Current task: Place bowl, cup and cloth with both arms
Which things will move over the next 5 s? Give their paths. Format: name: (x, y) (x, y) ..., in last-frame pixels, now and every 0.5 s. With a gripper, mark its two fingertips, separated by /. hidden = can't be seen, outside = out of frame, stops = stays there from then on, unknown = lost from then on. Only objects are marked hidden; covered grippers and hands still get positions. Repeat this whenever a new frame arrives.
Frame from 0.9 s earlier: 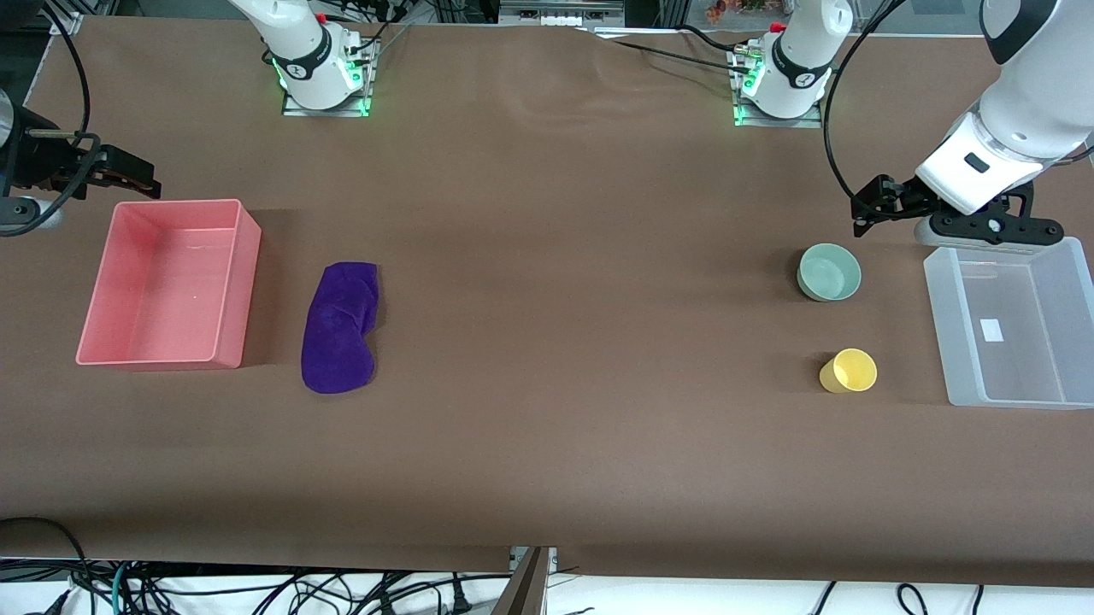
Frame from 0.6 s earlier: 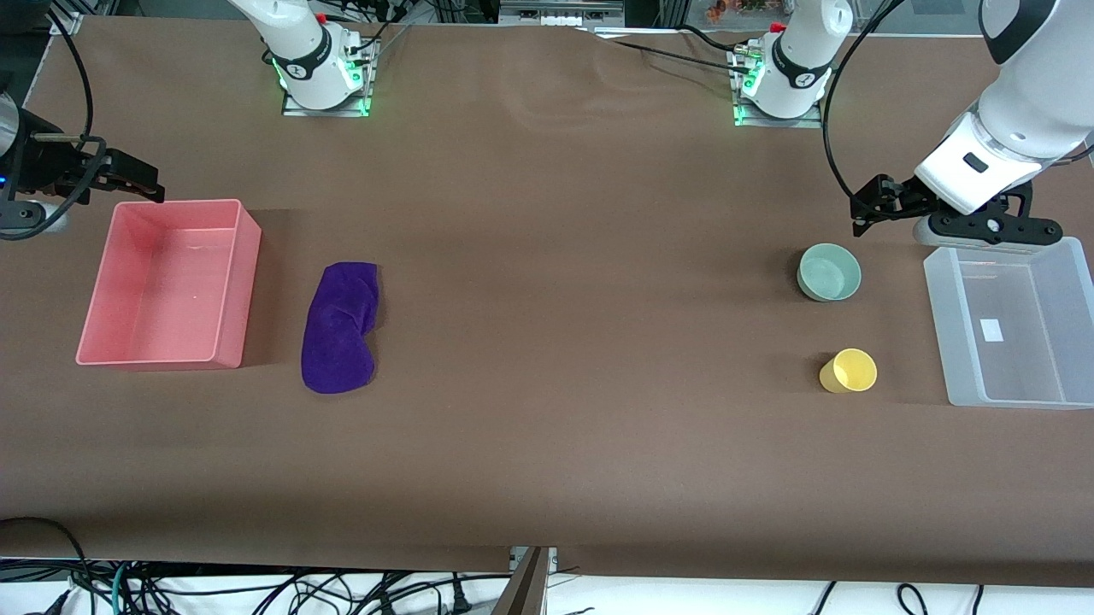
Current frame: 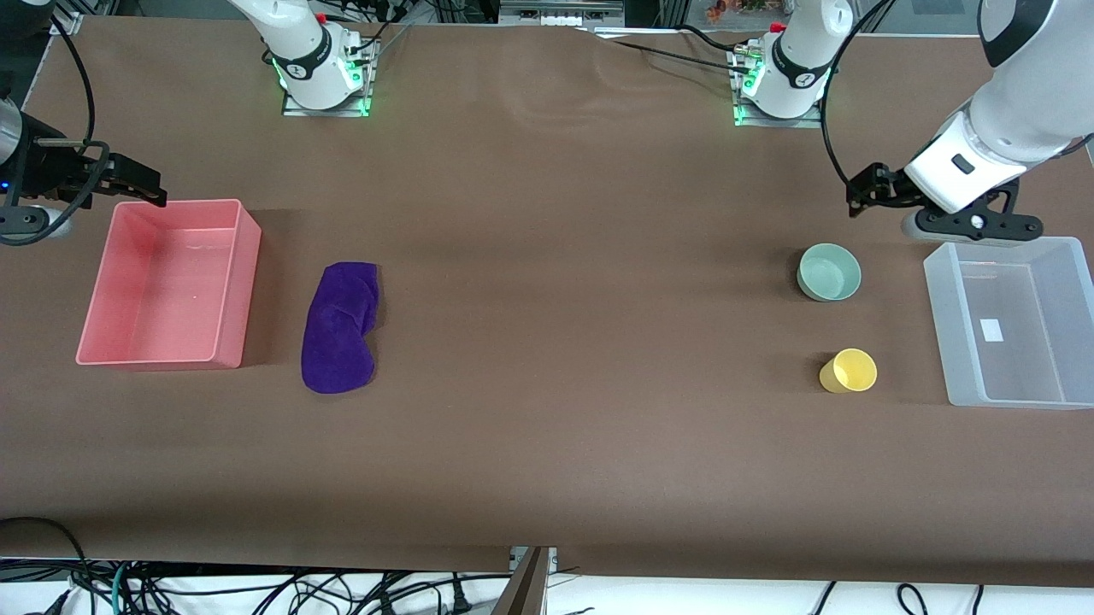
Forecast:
green bowl: (829, 272) (829, 272) (829, 272) (827, 272) (849, 274) (905, 279) (962, 285) (987, 295) (993, 308) stops
purple cloth: (340, 326) (340, 326) (340, 326) (340, 326) (340, 326) (340, 326) (340, 326) (329, 324) (295, 318) (149, 256) (171, 270)
robot's left gripper: (855, 209)/(920, 215) (846, 198)/(902, 213) (839, 256)/(884, 280) (840, 281)/(874, 306) (844, 295)/(850, 300) (899, 295)/(900, 296) (985, 302)/(987, 303) (1026, 317)/(1028, 318) (1019, 324)/(1024, 328) (1014, 325)/(1051, 354) (895, 346)/(942, 367)
robot's right gripper: (92, 202)/(161, 200) (93, 203)/(161, 201) (93, 204)/(161, 202) (94, 204)/(162, 202) (144, 253)/(206, 249) (258, 297)/(307, 291) (315, 322)/(359, 315) (330, 327)/(350, 324) (270, 301)/(273, 301) (113, 240)/(117, 239) (143, 255)/(147, 254)

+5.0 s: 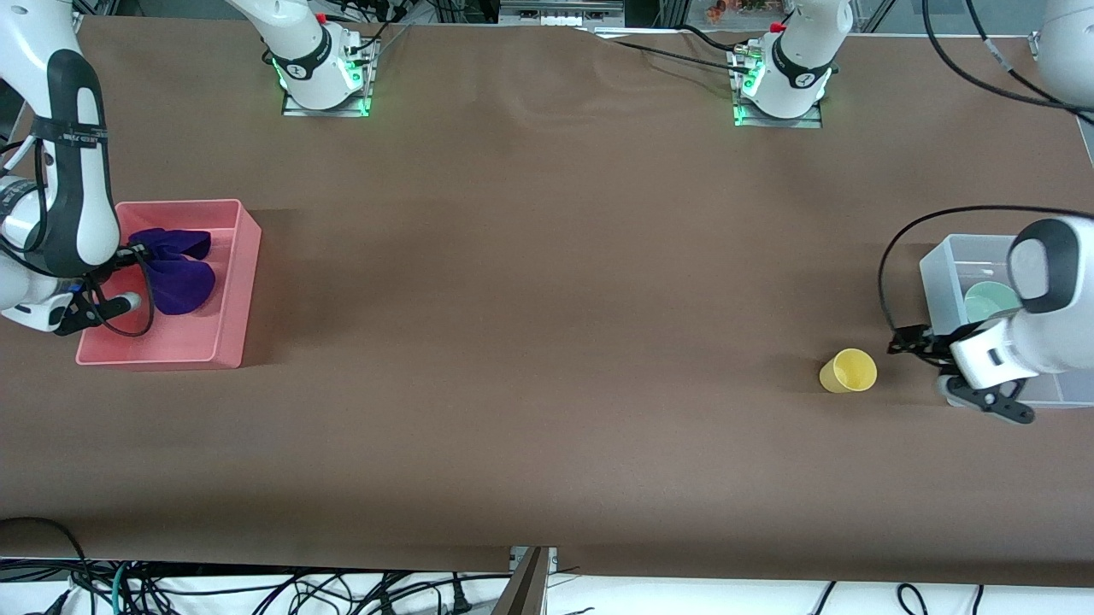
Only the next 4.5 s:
yellow cup: (848, 371) (868, 360) (888, 348) (933, 331) (1014, 314) stops
purple cloth: (171, 270) (180, 274) (190, 279) stops
robot's left gripper: (895, 346)/(942, 367) (857, 362)/(883, 368) (858, 365)/(859, 365) (965, 332)/(966, 333) (1039, 321)/(1041, 321) (1026, 317)/(1034, 321) (1013, 301)/(1060, 326) (945, 261)/(1010, 283) (900, 262)/(963, 278) (885, 236)/(950, 245)
robot's right gripper: (143, 255)/(147, 254) (107, 258)/(152, 245) (114, 224)/(182, 212) (65, 202)/(136, 194) (81, 208)/(151, 199) stops

